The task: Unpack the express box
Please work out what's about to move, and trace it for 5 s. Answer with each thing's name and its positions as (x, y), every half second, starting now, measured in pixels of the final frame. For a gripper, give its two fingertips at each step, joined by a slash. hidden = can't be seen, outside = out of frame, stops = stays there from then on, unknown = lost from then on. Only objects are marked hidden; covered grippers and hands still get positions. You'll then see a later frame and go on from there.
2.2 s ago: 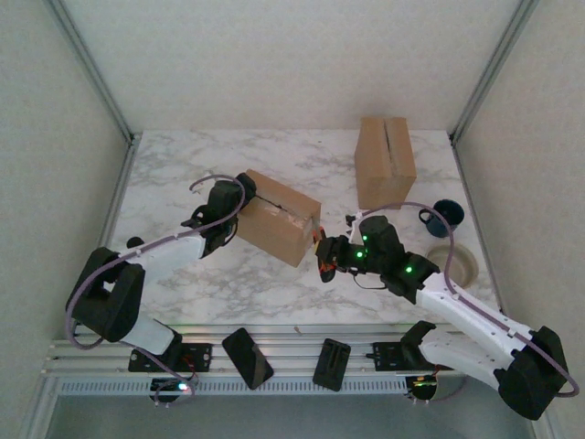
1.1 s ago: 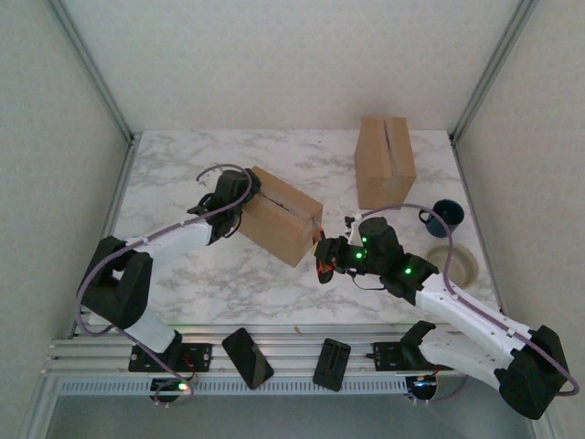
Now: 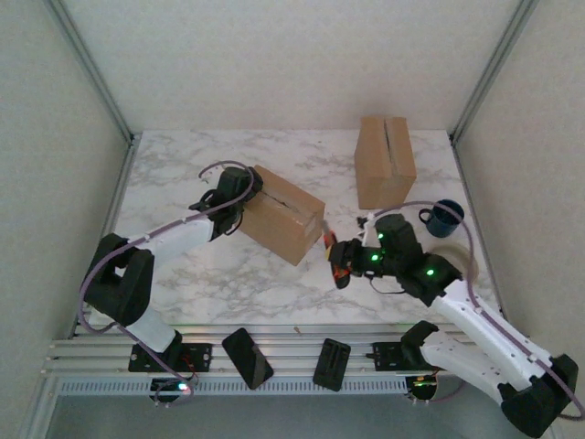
brown cardboard box: (280, 215) (279, 213) (279, 211) (278, 210) (277, 212) (275, 215) (274, 216) (274, 218) (272, 220) (268, 223) (267, 223)
red and black utility knife: (335, 257) (333, 234) (331, 212) (331, 196) (337, 205) (343, 214) (321, 199) (299, 184) (300, 185) (334, 208) (341, 219)
robot's left gripper: (227, 196)/(251, 177) (198, 179)/(226, 161) (206, 197)/(230, 185) (204, 224)/(230, 212) (187, 229)/(217, 215) (194, 205)/(221, 195) (209, 236)/(236, 227) (223, 251)/(251, 242) (211, 246)/(243, 234) (185, 206)/(218, 191) (204, 188)/(235, 176)
robot's right gripper: (326, 256)/(330, 258) (350, 238)/(355, 239) (328, 231)/(334, 232) (321, 184)/(327, 185) (335, 175)/(341, 175) (342, 213)/(348, 213) (308, 184)/(313, 184) (283, 179)/(288, 179) (285, 181)/(290, 181) (328, 182)/(334, 182) (337, 245)/(343, 245)

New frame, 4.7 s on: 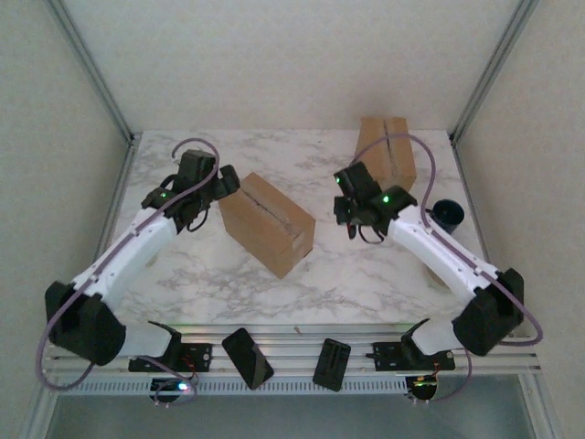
brown cardboard box: (267, 224) (267, 222) (268, 219) (268, 218) (268, 216) (270, 214) (272, 211) stops
red and black utility knife: (348, 217) (337, 220) (325, 223) (321, 223) (321, 222) (320, 224) (332, 224) (331, 232) (329, 231) stops
robot's left gripper: (196, 189)/(228, 175) (208, 192)/(238, 180) (217, 193)/(246, 182) (218, 196)/(246, 186) (218, 195)/(246, 185) (221, 197)/(248, 186) stops
robot's right gripper: (344, 210)/(350, 210) (328, 241)/(333, 241) (318, 225)/(324, 226) (319, 219)/(325, 219) (318, 219)/(323, 220) (317, 222)/(323, 222) (328, 220)/(334, 221) (325, 232)/(330, 233) (319, 230)/(322, 232) stops

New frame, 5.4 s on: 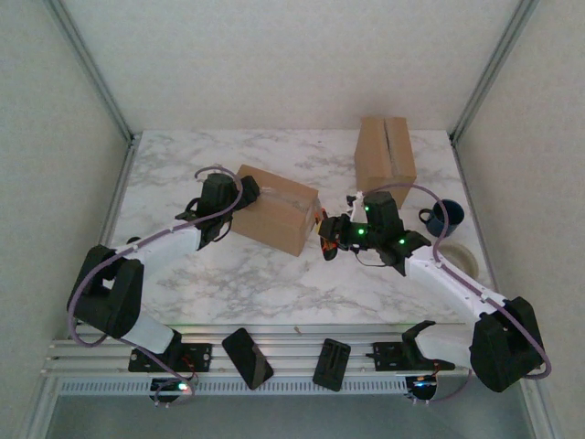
red and black utility knife: (325, 231) (326, 233) (326, 235) (326, 235) (325, 235) (322, 237) (319, 239) (326, 248) (343, 256) (346, 269) (348, 262)
robot's left gripper: (223, 199)/(250, 185) (223, 199)/(250, 185) (224, 198)/(250, 185) (224, 198)/(250, 185) (224, 198)/(250, 184) (224, 198)/(251, 184) (225, 198)/(251, 184) (225, 197)/(251, 184) (225, 190)/(253, 179) (217, 174)/(248, 164) (204, 180)/(235, 167)
robot's right gripper: (316, 231)/(319, 234) (315, 231)/(318, 234) (316, 234)/(320, 236) (316, 235)/(319, 237) (315, 234)/(319, 237) (314, 234)/(317, 237) (309, 239)/(312, 242) (307, 254)/(310, 257) (346, 244)/(350, 245) (337, 267)/(341, 268) (338, 260)/(342, 262)

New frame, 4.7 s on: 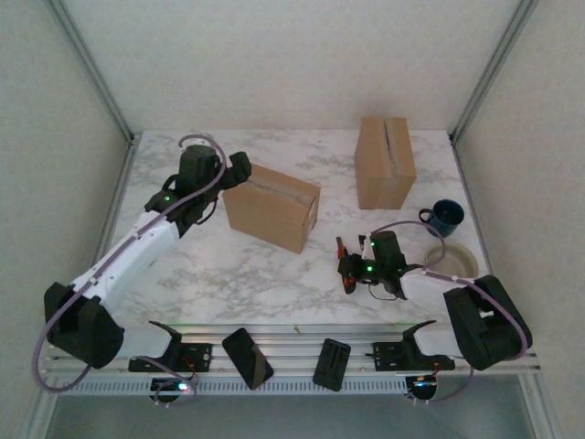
robot's left gripper: (210, 170)/(242, 159) (200, 200)/(230, 186) (201, 254)/(225, 238) (217, 234)/(240, 217) (218, 204)/(240, 188) (208, 184)/(236, 170) (239, 182)/(274, 181) (240, 185)/(275, 188) (244, 190)/(278, 191) (246, 195)/(280, 195) (248, 203)/(283, 204)
robot's right gripper: (338, 267)/(342, 269) (340, 257)/(349, 262) (344, 235)/(372, 246) (290, 159)/(314, 160) (281, 196)/(303, 205) (285, 195)/(305, 205) (287, 196)/(300, 203) stops

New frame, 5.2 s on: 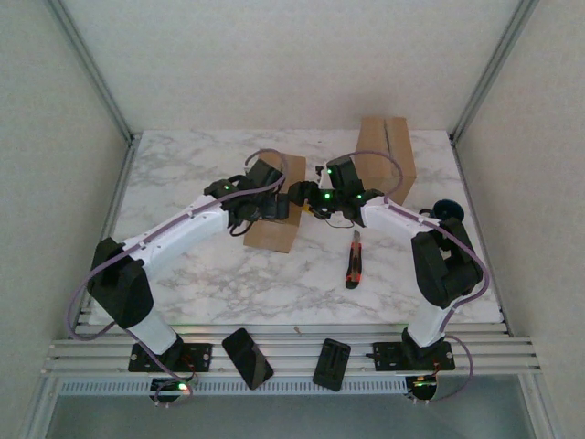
brown cardboard box: (275, 201) (273, 198) (271, 196) (270, 194) (269, 193) (271, 189) (271, 188) (270, 187) (270, 187) (272, 190) (274, 192)
robot's left gripper: (246, 204)/(280, 205) (240, 199)/(271, 201) (239, 197)/(264, 199) (243, 195)/(259, 196) (230, 192)/(256, 194) (233, 186)/(259, 190) (243, 183)/(256, 186) (235, 171)/(245, 172) (230, 166)/(230, 166) (234, 176)/(234, 176) (246, 189)/(246, 189)
robot's right gripper: (286, 198)/(300, 207) (285, 196)/(298, 205) (282, 194)/(295, 204) (281, 194)/(291, 201) (281, 194)/(290, 201) (282, 192)/(292, 199) (281, 191)/(291, 198) (281, 192)/(291, 198) (281, 192)/(294, 200) (293, 193)/(322, 199) (275, 174)/(306, 172)

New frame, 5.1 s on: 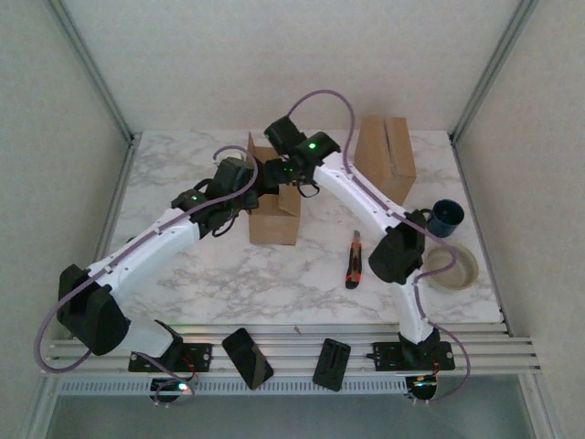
brown cardboard box: (274, 193) (275, 193) (279, 194) (283, 196) (283, 195) (285, 201) (286, 205) (289, 204) stops
robot's left gripper: (245, 189)/(245, 189) (247, 189)/(247, 189) (232, 174)/(255, 171) (249, 159)/(273, 165) (252, 180)/(278, 193) (246, 169)/(263, 176) (248, 173)/(249, 173) (251, 181)/(251, 181) (253, 182)/(253, 182) (253, 183)/(253, 183) (247, 180)/(248, 180)
robot's right gripper: (274, 179)/(304, 176) (290, 188)/(299, 186) (307, 182)/(308, 182) (307, 180)/(307, 180) (309, 181)/(309, 181) (307, 191)/(307, 191) (308, 192)/(309, 192) (300, 218)/(314, 201) (294, 230)/(294, 230) (287, 211)/(287, 211) (282, 201)/(282, 201)

